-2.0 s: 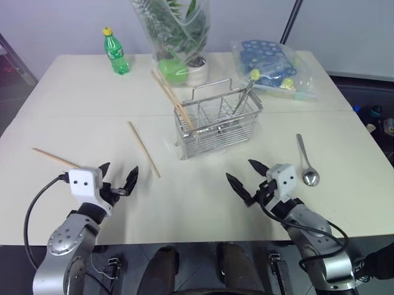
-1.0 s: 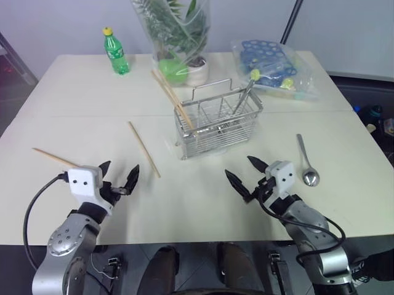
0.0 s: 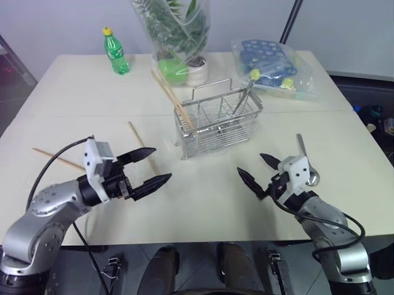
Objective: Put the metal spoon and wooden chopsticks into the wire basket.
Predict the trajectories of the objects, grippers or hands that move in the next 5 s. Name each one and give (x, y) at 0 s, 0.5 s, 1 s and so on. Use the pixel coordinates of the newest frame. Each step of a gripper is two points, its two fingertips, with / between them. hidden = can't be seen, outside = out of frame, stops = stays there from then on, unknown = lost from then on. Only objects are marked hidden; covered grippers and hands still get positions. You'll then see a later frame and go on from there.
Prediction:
metal spoon: (307, 161) (307, 161) (307, 161) (307, 161) (307, 161) (301, 159) (308, 109) (273, 58) (245, 56) (235, 68) (235, 94)
wooden chopstick: (65, 162) (65, 162) (65, 162) (65, 162) (65, 162) (65, 162) (65, 162) (65, 162) (63, 164) (59, 167) (59, 167)
left gripper: (156, 149)/(172, 174) (165, 151)/(177, 179) (167, 149)/(178, 177) (164, 147)/(177, 175) (163, 147)/(176, 175) (163, 144)/(175, 173) (159, 141)/(171, 170) (150, 125)/(166, 149) (143, 117)/(162, 138) (142, 116)/(161, 136) (140, 114)/(160, 133)
right gripper: (237, 167)/(259, 154) (256, 158)/(281, 146) (288, 153)/(312, 143) (291, 153)/(312, 143) (288, 154)/(309, 149) (295, 155)/(299, 153) (304, 109)/(306, 106) (269, 52)/(275, 51) (241, 52)/(247, 52) (231, 64)/(238, 62) (223, 67)/(243, 60)

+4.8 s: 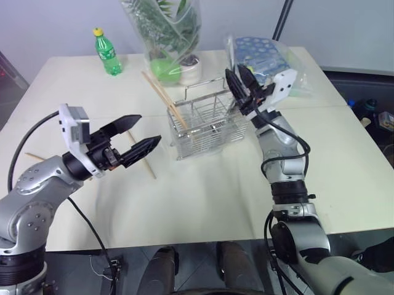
metal spoon: (233, 80) (239, 116) (242, 115) (245, 115) stops
wooden chopstick: (139, 151) (139, 151) (142, 150) (144, 149) (145, 149) (145, 149) (145, 149) (145, 149) (125, 120) (106, 90) (131, 70)
wooden chopstick: (59, 167) (59, 167) (62, 164) (65, 162) stops
left gripper: (142, 116)/(161, 136) (137, 111)/(158, 128) (123, 124)/(146, 132) (109, 136)/(134, 135) (110, 138)/(137, 133) (117, 135)/(145, 128) (123, 141)/(145, 134) (134, 144)/(140, 141) (119, 108)/(125, 106) (104, 71)/(110, 72) (128, 45)/(133, 45)
right gripper: (226, 69)/(239, 65) (219, 65)/(248, 53) (225, 117)/(245, 95) (231, 169)/(243, 137) (231, 182)/(240, 148) (230, 185)/(240, 152) (231, 183)/(241, 150) (231, 180)/(243, 149) (238, 170)/(250, 141) (244, 159)/(258, 133) (245, 153)/(261, 129)

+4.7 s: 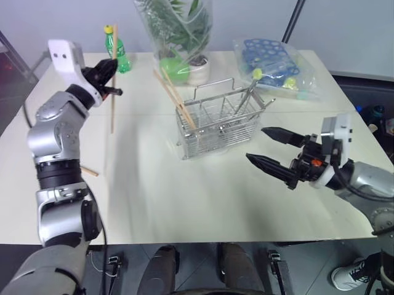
wooden chopstick: (114, 79) (142, 64) (170, 50) (192, 53) (200, 61) (200, 64) (200, 73) (203, 103) (201, 106) stops
left gripper: (112, 60)/(118, 60) (138, 35)/(143, 36) (165, 11)/(169, 12) (190, 22)/(194, 23) (201, 38)/(206, 39) (201, 45)/(207, 47) (198, 47)/(208, 51) (178, 38)/(202, 47) (114, 12)/(145, 10) (54, 70)/(84, 63) (54, 128)/(77, 117)
right gripper: (246, 154)/(261, 129) (245, 151)/(262, 128) (245, 149)/(262, 128) (244, 147)/(263, 127) (241, 144)/(260, 123) (239, 142)/(257, 121) (236, 140)/(254, 119) (233, 139)/(251, 117) (230, 141)/(244, 115) (222, 159)/(229, 124) (224, 161)/(229, 127)

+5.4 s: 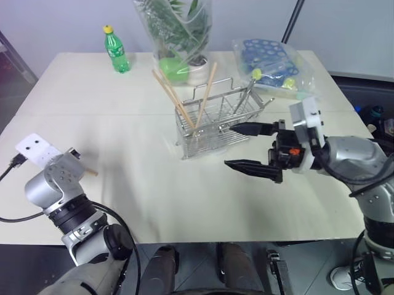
wooden chopstick: (65, 162) (65, 162) (65, 162) (60, 167) (49, 135) (91, 68) (139, 23) (176, 30) (197, 52) (199, 70) (201, 88)
left gripper: (54, 165)/(71, 151) (55, 165)/(68, 153) (57, 163)/(65, 155) (55, 165)/(58, 162) (43, 130)/(48, 127) (85, 46)/(90, 45) (134, 0)/(140, 0) (175, 8)/(180, 9) (198, 25)/(205, 27) (199, 37)/(213, 41) (200, 48)/(220, 54)
right gripper: (223, 162)/(229, 128) (222, 159)/(228, 126) (221, 156)/(228, 124) (223, 151)/(231, 121) (227, 150)/(235, 120) (230, 147)/(241, 122) (232, 147)/(246, 124) (234, 144)/(248, 122) (233, 141)/(249, 120) stops

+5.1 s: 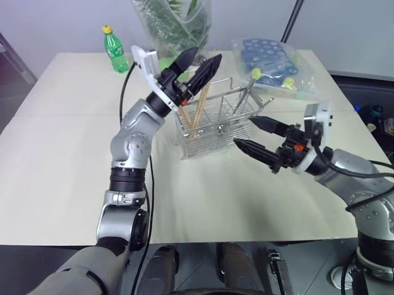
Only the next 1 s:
left gripper: (198, 47)/(222, 54) (172, 8)/(202, 9) (135, 50)/(165, 60)
right gripper: (233, 139)/(248, 118) (232, 136)/(247, 113) (239, 130)/(253, 109)

